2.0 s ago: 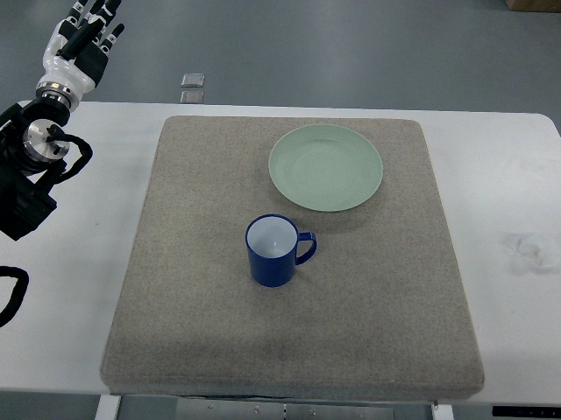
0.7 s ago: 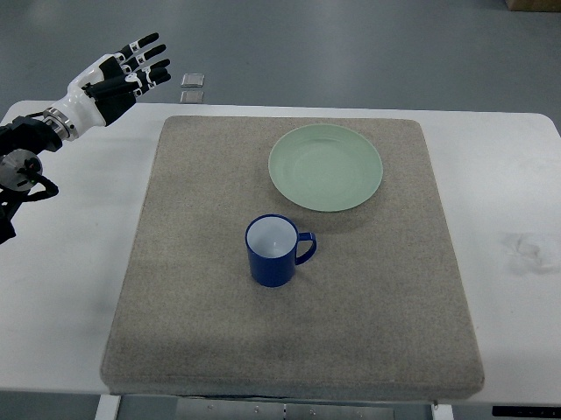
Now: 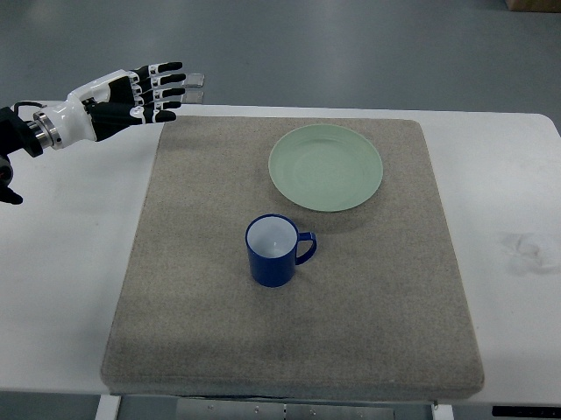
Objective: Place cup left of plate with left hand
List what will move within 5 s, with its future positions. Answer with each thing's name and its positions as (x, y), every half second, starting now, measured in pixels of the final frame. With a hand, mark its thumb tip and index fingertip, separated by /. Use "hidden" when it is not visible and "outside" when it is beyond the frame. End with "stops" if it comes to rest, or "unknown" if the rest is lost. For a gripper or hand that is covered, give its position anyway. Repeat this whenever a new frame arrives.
blue mug with white interior: (276, 250) (276, 250) (276, 250) (276, 250) (276, 250) (276, 250) (276, 250) (279, 253) (280, 256) (283, 261) (286, 263)
black and white robot hand: (175, 116)/(181, 65) (191, 170)/(208, 114) (204, 200)/(227, 144) (217, 225)/(243, 168) (228, 243)/(257, 185) (239, 251)/(270, 193) (249, 267)/(283, 207) (261, 275)/(295, 214) (266, 283)/(302, 221) (275, 283)/(310, 225) (282, 275)/(311, 235)

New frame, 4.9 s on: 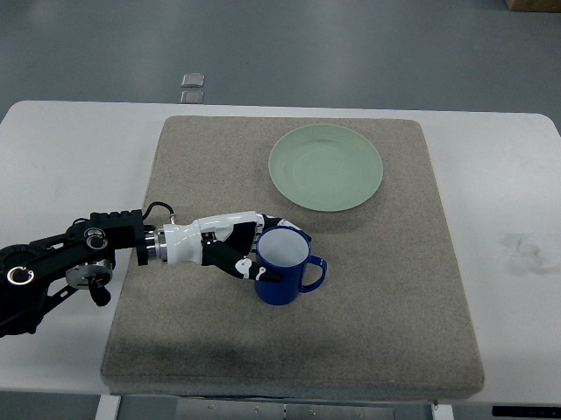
blue mug with white interior: (286, 265) (288, 252) (255, 202) (222, 151) (208, 139) (195, 127) (187, 120) (188, 126) (192, 145) stops
black and white robot hand: (281, 278)/(310, 238) (284, 261)/(313, 222) (256, 208)/(271, 169) (228, 155)/(230, 116) (216, 140)/(214, 104) (204, 125)/(199, 92) (198, 116)/(190, 85) (201, 120)/(191, 90) (210, 133)/(194, 98) (203, 118)/(179, 77) (170, 84)/(142, 45)

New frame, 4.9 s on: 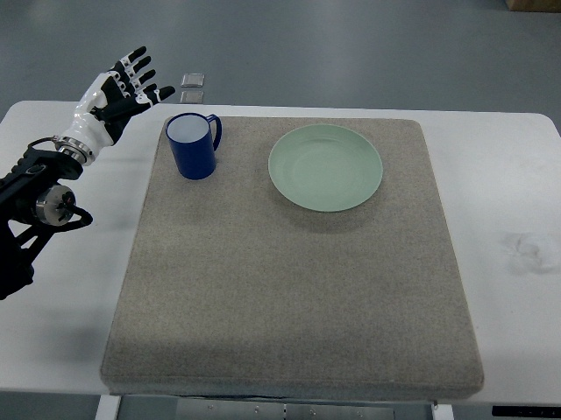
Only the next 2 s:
black and white robot hand: (174, 89)/(146, 48) (151, 64)/(126, 33) (128, 40)/(107, 19) (142, 28)/(122, 5) (153, 31)/(132, 13)

